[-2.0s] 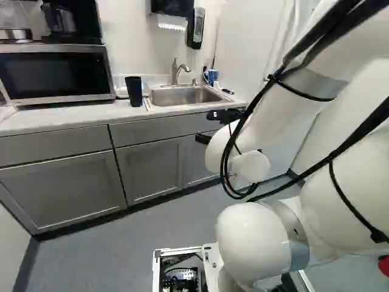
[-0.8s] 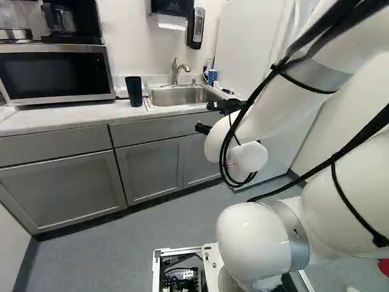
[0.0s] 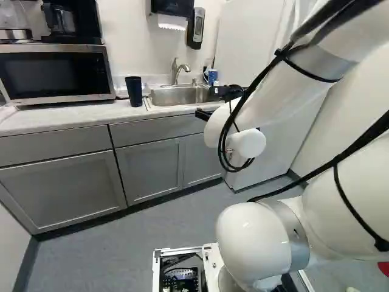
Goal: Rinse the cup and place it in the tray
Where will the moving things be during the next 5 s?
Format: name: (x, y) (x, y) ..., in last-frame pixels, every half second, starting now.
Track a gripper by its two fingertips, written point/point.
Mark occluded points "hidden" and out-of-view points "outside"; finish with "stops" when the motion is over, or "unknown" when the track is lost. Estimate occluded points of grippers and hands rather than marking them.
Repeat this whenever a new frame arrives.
black robot gripper: (198, 110)/(241, 111) (198, 102)/(241, 103) (198, 95)/(241, 97) (198, 90)/(241, 91) (198, 85)/(242, 86) (198, 79)/(242, 81) (198, 74)/(243, 75) (198, 70)/(243, 71) (198, 64)/(244, 66) (198, 59)/(244, 61) (199, 55)/(245, 56)

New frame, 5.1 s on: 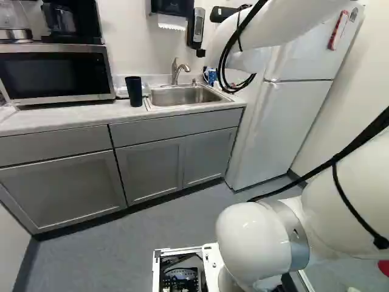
dark plastic cup: (134, 91) (134, 91) (133, 92) (131, 94) (129, 96) (131, 98) (147, 97) (157, 97) (166, 97) (169, 97) (166, 98)
metal faucet handle: (175, 63) (175, 63) (175, 63) (175, 63) (176, 64) (181, 65) (200, 66) (215, 67) (228, 68) (236, 68) (235, 68)

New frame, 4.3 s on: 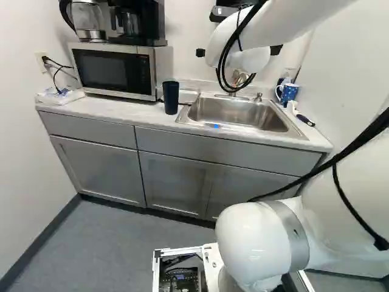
dark plastic cup: (171, 97) (168, 98) (164, 98) stops
black robot gripper: (199, 54)/(245, 55) (199, 53)/(245, 55) (199, 53)/(245, 55) (201, 54)/(245, 56) (205, 57)/(245, 58) (208, 60)/(245, 62) (209, 62)/(245, 64) (209, 63)/(244, 65) (210, 61)/(243, 63) (210, 58)/(243, 60) (211, 55)/(243, 57)

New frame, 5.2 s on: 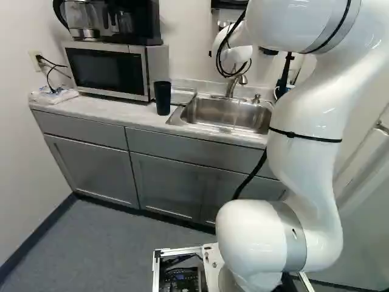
black robot gripper: (211, 54)/(244, 56) (216, 54)/(250, 57) (221, 56)/(256, 58) (225, 61)/(261, 64) (230, 67)/(267, 70) (233, 75)/(270, 79) (234, 88)/(270, 92) (235, 96)/(270, 100) (233, 96)/(268, 100) (225, 95)/(261, 99) (215, 95)/(252, 98)

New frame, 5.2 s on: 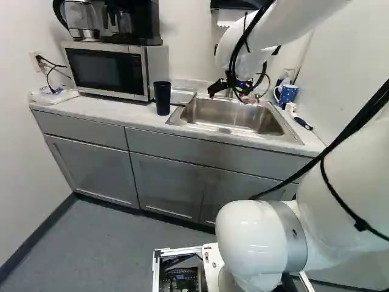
black robot gripper: (211, 95)/(248, 98) (200, 95)/(238, 98) (190, 95)/(228, 97) (180, 95)/(217, 97) (169, 94)/(207, 96) (161, 95)/(199, 97) (155, 97)/(191, 98) (151, 97)/(187, 98) (150, 97)/(185, 97) (149, 97)/(183, 97) (148, 95)/(182, 95)

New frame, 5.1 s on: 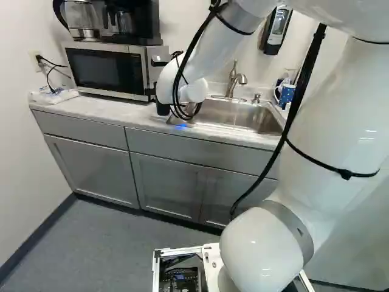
dark plastic cup: (162, 98) (162, 98) (162, 98) (162, 98) (163, 97) (165, 93) (172, 90) (183, 87) (193, 86) (203, 87) (212, 90)
black robot gripper: (148, 94)/(182, 94) (148, 95)/(181, 95) (150, 97)/(182, 97) (150, 99)/(181, 99) (154, 96)/(173, 97) (156, 92)/(174, 93) (163, 88)/(181, 89) (174, 86)/(192, 87) (184, 85)/(203, 86) (194, 85)/(212, 86) (202, 88)/(221, 90)

